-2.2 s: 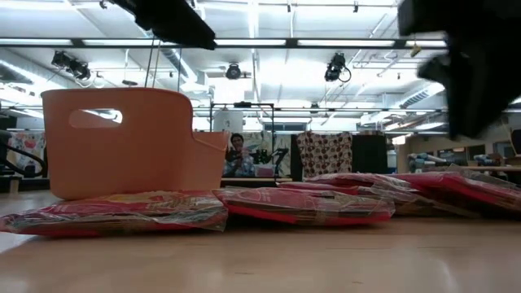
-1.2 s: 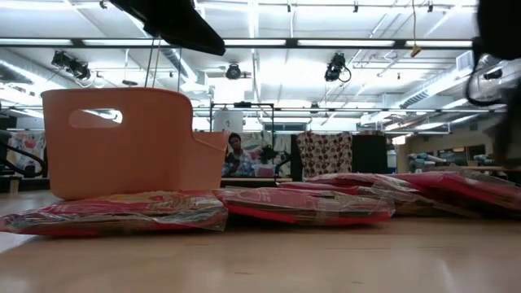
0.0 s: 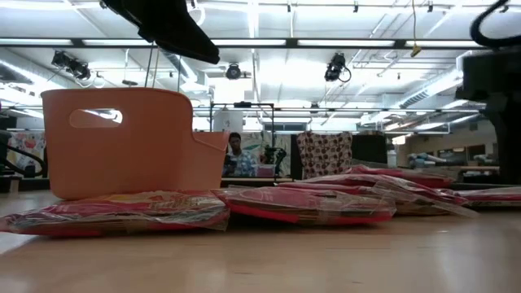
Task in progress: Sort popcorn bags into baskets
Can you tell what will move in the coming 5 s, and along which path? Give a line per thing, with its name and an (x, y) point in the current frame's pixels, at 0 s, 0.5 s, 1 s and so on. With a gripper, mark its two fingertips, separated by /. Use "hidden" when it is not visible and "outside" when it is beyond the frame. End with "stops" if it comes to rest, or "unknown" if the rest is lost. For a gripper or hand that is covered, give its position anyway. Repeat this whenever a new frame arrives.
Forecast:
red popcorn bag: (500, 197) (494, 186) (461, 138) (387, 67) (330, 41) (292, 23) (229, 48) (184, 82) hidden hidden hidden
red popcorn bag: (396, 178) (398, 183) (401, 187) (405, 190) stops
robot's left gripper: (217, 60)/(218, 56) (217, 60)/(218, 55) (235, 30)/(231, 22) (272, 25)/(265, 18) (286, 21)/(283, 14) (277, 5)/(276, 4) (212, 42)/(212, 42) (171, 95)/(170, 97) (164, 101)/(157, 108) (203, 55)/(198, 52) (207, 49)/(204, 44)
robot's right gripper: outside/(509, 183) outside/(511, 208) outside (397, 31)/(396, 31) outside outside outside outside outside (370, 57)/(367, 60) (424, 161)/(412, 153)

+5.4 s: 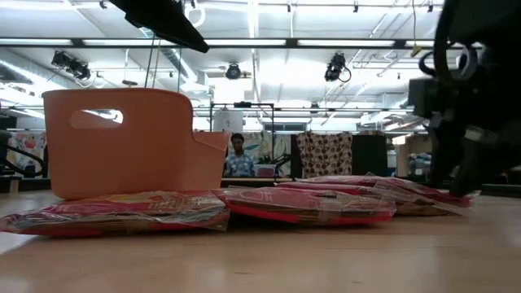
red popcorn bag: (405, 190) (381, 169) (358, 148) (337, 123) (316, 97) (287, 73) (238, 63) (217, 77) (202, 104) (196, 135) (192, 138)
red popcorn bag: (378, 189) (379, 190) (381, 190) (393, 192) (408, 194) (420, 195) stops
robot's left gripper: (207, 50)/(203, 45) (207, 50)/(202, 46) (230, 19)/(216, 13) (276, 71)/(270, 76) (277, 82)/(276, 84) (258, 62)/(257, 62) (211, 41)/(210, 42) (190, 56)/(189, 57) (188, 100)/(187, 101) (186, 119)/(185, 121) (185, 88)/(179, 95)
robot's right gripper: (452, 198)/(433, 186) (446, 201)/(443, 199) (380, 123)/(380, 123) (337, 51)/(337, 51) (310, 16)/(310, 17) outside outside outside/(340, 3) outside/(342, 1) outside/(338, 3) outside/(336, 6)

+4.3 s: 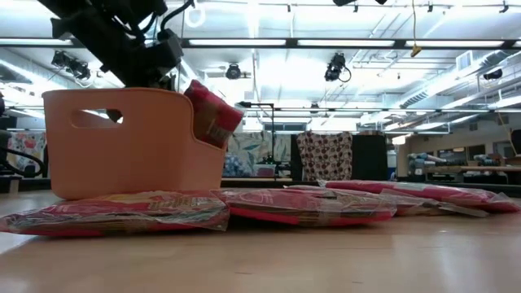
red popcorn bag: (420, 195) (420, 195) (420, 195) (420, 195) (420, 195) (420, 195) (418, 195) (417, 195) (420, 195) (414, 167) (371, 125)
robot's left gripper: (187, 118)/(186, 119) (184, 111)/(179, 118) (188, 63)/(183, 67) (202, 55)/(196, 52) (222, 45)/(219, 40) (224, 47)/(221, 45) (228, 47)/(225, 46) (228, 47)/(225, 45) (228, 47)/(225, 45) (250, 21)/(242, 14) (274, 49)/(265, 44)
robot's right gripper: outside/(338, 4) outside/(338, 3) outside/(336, 8) (387, 75)/(382, 82) (438, 162)/(425, 160) outside/(488, 170) outside/(481, 187) (496, 204)/(456, 176) (485, 216)/(459, 195) (455, 149)/(452, 147) (384, 70)/(383, 70)

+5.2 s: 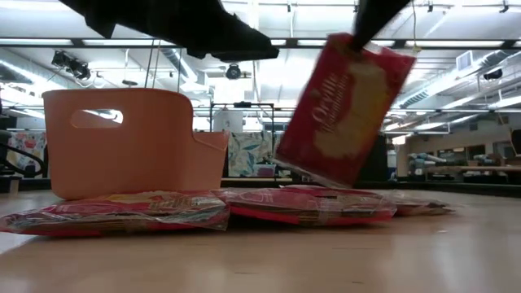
red popcorn bag: (345, 111) (299, 72) (267, 38) (234, 36) (188, 62) (172, 116) (169, 133) (169, 140) (169, 147) hidden hidden
robot's left gripper: (275, 52)/(268, 45) (276, 49)/(278, 40) (269, 55)/(270, 51) (232, 40)/(232, 38) (191, 68)/(191, 66) (180, 115)/(181, 112) (172, 113)/(179, 104) (174, 86)/(180, 77) (199, 102)/(204, 93) (192, 148)/(198, 145) (187, 132)/(195, 129)
robot's right gripper: (355, 53)/(355, 53) (312, 17)/(312, 17) outside outside outside outside outside outside outside outside outside

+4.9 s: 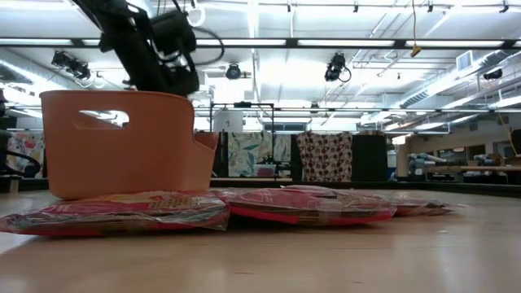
red popcorn bag: (371, 200) (371, 200) (371, 200) (371, 200) (371, 200) (371, 200) (369, 200) (367, 200) (364, 172) (340, 122) (322, 97)
robot's left gripper: (182, 144)/(190, 142) (199, 76)/(201, 68) (183, 64)/(184, 58) (189, 33)/(190, 25) (195, 38)/(198, 33) (197, 43)/(202, 39) (197, 43)/(202, 39) (197, 44)/(202, 39) (208, 35)/(205, 26) (245, 32)/(245, 21) (287, 54)/(288, 40)
robot's right gripper: outside outside/(339, 5) (333, 58)/(329, 62) (341, 130)/(334, 128) (392, 134)/(367, 121) (421, 183)/(393, 161) (405, 211)/(377, 185) (388, 205)/(373, 189) (367, 157)/(367, 157) (323, 41)/(323, 41) (311, 14)/(311, 15)

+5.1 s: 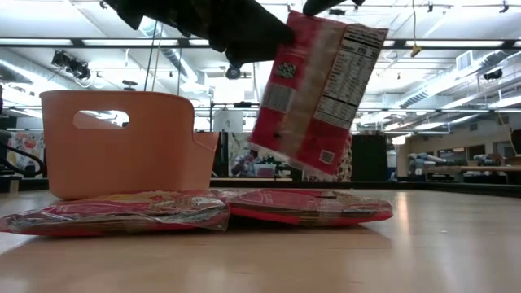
red popcorn bag: (318, 94) (305, 98) (281, 91) (240, 76) (214, 89) (193, 108) (176, 126) (171, 141) (165, 159) stops
robot's left gripper: (291, 53)/(291, 38) (296, 38)/(297, 36) (277, 39)/(277, 37) (239, 30)/(239, 29) (196, 37)/(196, 37) (180, 75)/(180, 75) (173, 86)/(171, 85) (171, 85)/(166, 79) (169, 49)/(160, 37) (169, 25)/(159, 11) (176, 27)/(170, 13)
robot's right gripper: (308, 14)/(308, 14) (298, 17)/(298, 18) outside/(313, 4) (351, 3)/(351, 9) (351, 2)/(351, 8) (351, 1)/(351, 8) (351, 2)/(351, 8) (351, 1)/(351, 8) (346, 3)/(343, 12) (318, 30)/(315, 39) (286, 127)/(279, 128)

